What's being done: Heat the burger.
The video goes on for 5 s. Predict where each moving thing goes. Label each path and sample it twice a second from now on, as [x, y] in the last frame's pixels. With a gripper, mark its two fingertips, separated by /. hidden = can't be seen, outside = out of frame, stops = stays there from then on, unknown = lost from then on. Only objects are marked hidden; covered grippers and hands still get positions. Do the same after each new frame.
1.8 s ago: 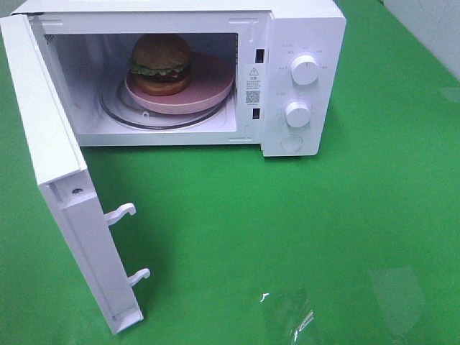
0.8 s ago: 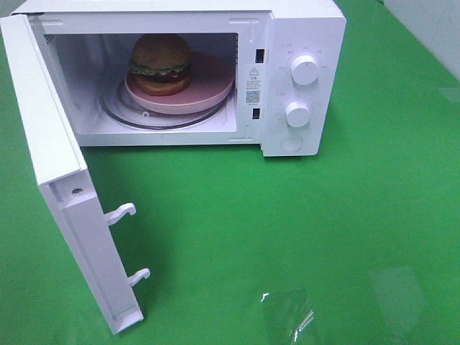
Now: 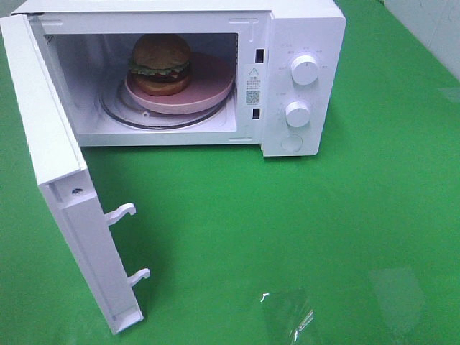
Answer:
white microwave door: [63, 157] [63, 157] [63, 157] [63, 157] [63, 157] [63, 157] [63, 157] [63, 157] [96, 145] [130, 126] [144, 103]
left gripper: outside outside outside outside outside outside outside outside [42, 114]/[43, 121] [91, 105]/[92, 113] [145, 93]/[145, 100]

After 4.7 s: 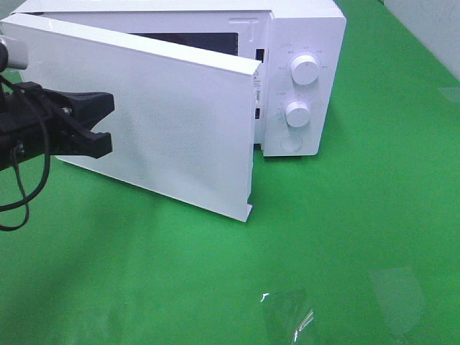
white microwave door: [141, 116] [147, 95] [147, 91] stops
left gripper: [111, 99]/[112, 106] [167, 89]/[167, 96] [208, 70]/[209, 76] [228, 68]/[229, 74] [236, 70]/[236, 76] [249, 89]/[250, 95] [231, 181]/[232, 187] [119, 170]/[121, 175] outside outside outside

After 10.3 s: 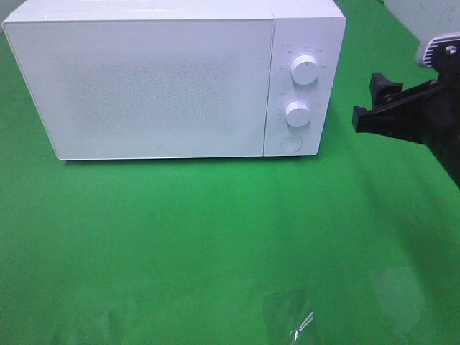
right gripper: [375, 76]/[434, 83] [331, 109]/[393, 114] [304, 121]/[362, 123] [291, 116]/[346, 118] [279, 110]/[331, 113] [274, 107]/[323, 110] [279, 109]/[316, 111] [285, 110]/[310, 116] [290, 106]/[305, 122] [297, 102]/[298, 127] [298, 102]/[296, 127]

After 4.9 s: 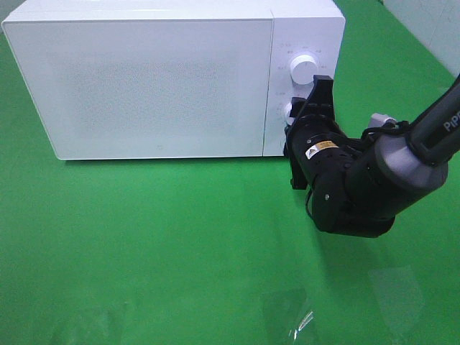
right gripper: [298, 102]/[296, 127] [298, 102]/[296, 127] [285, 93]/[287, 142] [292, 110]/[296, 148] [299, 127]/[304, 154] [312, 151]/[326, 161] [365, 178]/[397, 152] outside outside outside outside

